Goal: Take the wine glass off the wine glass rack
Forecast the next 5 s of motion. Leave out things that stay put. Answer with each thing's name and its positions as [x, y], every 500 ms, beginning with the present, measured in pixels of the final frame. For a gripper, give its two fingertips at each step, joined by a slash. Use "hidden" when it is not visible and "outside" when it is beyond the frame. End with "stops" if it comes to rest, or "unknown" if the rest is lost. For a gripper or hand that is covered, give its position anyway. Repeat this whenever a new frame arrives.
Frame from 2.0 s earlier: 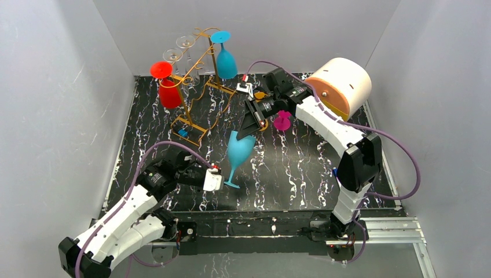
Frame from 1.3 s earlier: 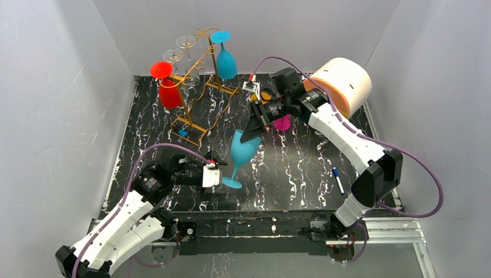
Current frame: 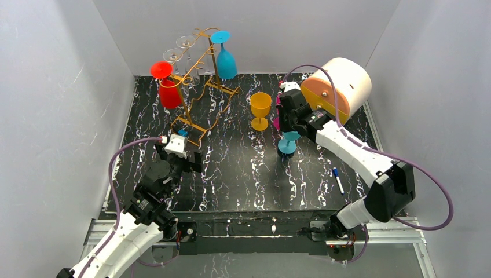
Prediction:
teal wine glass: [290, 136] [292, 131] [293, 129] [292, 130] [299, 129] [304, 128] [305, 124] stops
robot's left gripper: [178, 142]/[203, 149] [177, 144]/[202, 149] [177, 144]/[202, 149] [179, 144]/[203, 151] [179, 144]/[203, 151] [175, 143]/[201, 149] [174, 143]/[199, 149] [169, 144]/[195, 146] [160, 143]/[187, 141] [167, 142]/[193, 143] [166, 142]/[192, 142]
robot's right gripper: [282, 124]/[282, 124] [283, 121]/[283, 121] [287, 118]/[287, 118] [284, 120]/[284, 120] [290, 120]/[290, 120] [298, 117]/[301, 117] [295, 112]/[295, 112] [290, 105]/[300, 104] [271, 76]/[283, 80] [245, 54]/[254, 62] [229, 37]/[236, 46]

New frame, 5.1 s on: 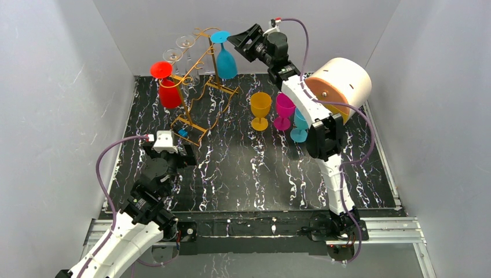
blue wine glass: [225, 58] [224, 58] [223, 58] [221, 57] [222, 55] [221, 50] [223, 50] [227, 51] [228, 53] [227, 54] [229, 84]
robot's left gripper: [166, 142]/[192, 142] [168, 142]/[194, 143] [169, 142]/[195, 143] [171, 143]/[197, 145] [171, 143]/[197, 145] [172, 144]/[198, 146] [172, 144]/[197, 146] [170, 144]/[196, 145] [171, 144]/[197, 146] [176, 144]/[201, 146] [181, 146]/[205, 147]
robot's right gripper: [229, 38]/[236, 47] [226, 34]/[231, 41] [227, 34]/[230, 38] [226, 35]/[227, 37] [227, 35]/[227, 36] [224, 35]/[224, 35] [231, 37]/[231, 37] [233, 37]/[233, 37] [237, 30]/[237, 30] [231, 42]/[231, 42] [231, 75]/[231, 75]

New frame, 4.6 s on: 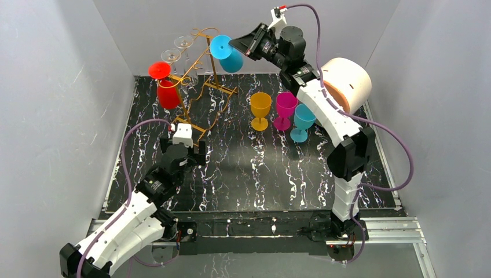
blue wine glass: [227, 55] [230, 95] [234, 128] [240, 143] [241, 145] [240, 146] [236, 145] [235, 146] [234, 147] [234, 149] [236, 151]
robot's left gripper: [176, 144]/[201, 146] [182, 146]/[205, 147] [208, 145]/[223, 148] [235, 149]/[239, 151] [242, 157]/[242, 157] [241, 160]/[243, 162] [241, 159]/[241, 160] stops
robot's right gripper: [230, 42]/[230, 42] [232, 78]/[232, 78] [238, 124]/[238, 124] [242, 136]/[242, 136] [242, 140]/[242, 139] [237, 146]/[237, 146] [234, 143]/[234, 143] [234, 145]/[234, 145] stops

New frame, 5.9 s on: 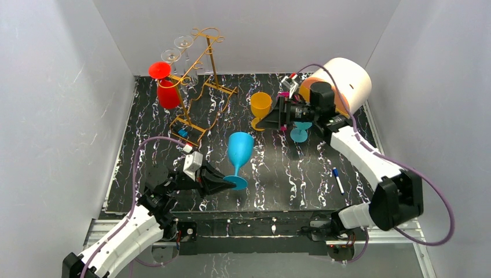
blue wine glass: [240, 156] [240, 159] [242, 162] [245, 161] [245, 161] [245, 153] [258, 139] [270, 134] [263, 130] [259, 127] [257, 127]
robot's left gripper: [237, 183]/[237, 184] [234, 188]/[234, 189] [234, 192]/[233, 193] [233, 191]/[233, 192] [232, 185]/[231, 194] [224, 167]/[229, 194] [204, 153]/[221, 172] [184, 155]/[208, 158] [178, 158]/[202, 156] [170, 156]/[194, 152] [164, 158]/[190, 151]
robot's right gripper: [255, 125]/[261, 123] [251, 139]/[250, 138] [247, 143]/[246, 143] [249, 148]/[249, 148] [249, 149]/[249, 149] [245, 143]/[245, 143] [258, 134]/[258, 134] [264, 127]/[264, 127] [256, 125]/[256, 125] [249, 123]/[252, 122] [246, 126]/[248, 125]

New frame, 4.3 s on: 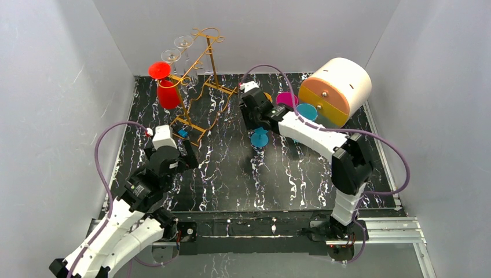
red wine glass: [166, 87] [166, 87] [166, 87] [166, 87] [166, 87] [166, 87] [166, 87] [170, 88] [173, 89] [176, 95] [178, 97]
gold wire glass rack: [199, 90] [199, 90] [199, 90] [199, 90] [199, 90] [199, 90] [200, 90] [203, 90] [206, 91] [209, 93] [209, 93]
clear wine glass: [176, 73] [176, 73] [176, 73] [176, 73] [176, 73] [176, 73] [177, 73] [181, 74] [185, 75] [187, 80] [187, 80]
robot's left gripper: [169, 156]/[194, 151] [164, 158]/[189, 152] [164, 155]/[190, 148] [149, 157]/[165, 140] [131, 97]/[146, 79] [147, 80]/[156, 66] [153, 72]/[155, 70] [156, 75]/[156, 74] [172, 78]/[173, 77] [173, 86]/[173, 84] [167, 90]/[174, 80]
robot's right gripper: [246, 123]/[253, 121] [246, 126]/[248, 125] [237, 114]/[248, 109] [243, 118]/[259, 112] [259, 108]/[277, 105] [251, 120]/[268, 117] [250, 123]/[267, 119] [251, 122]/[268, 119] [252, 121]/[269, 118] stops

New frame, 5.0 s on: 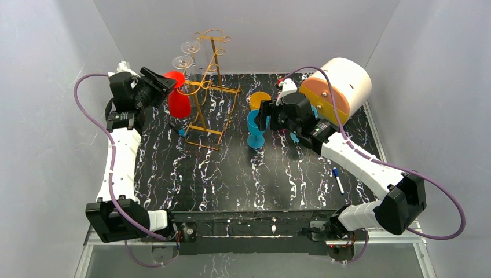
red wine glass: [178, 97] [179, 97] [168, 93] [164, 89] [167, 87] [166, 85] [156, 83] [152, 102] [162, 142] [199, 144] [219, 143]
robot's left gripper: [168, 90]/[174, 80] [165, 85]/[172, 78] [165, 77]/[167, 75] [167, 73]/[167, 73] [169, 71]/[170, 71] [164, 67]/[164, 67] [159, 67]/[160, 66] [134, 80]/[134, 79] [175, 133]/[175, 132] [210, 135]/[210, 134] [225, 137]/[225, 137]
robot's right gripper: [255, 119]/[272, 116] [255, 119]/[272, 116] [254, 120]/[272, 117] [254, 123]/[272, 119] [254, 123]/[272, 119] [254, 124]/[272, 120] [256, 123]/[274, 119] [257, 121]/[275, 117] [249, 121]/[265, 119] [238, 127]/[248, 124] [234, 137]/[236, 136]

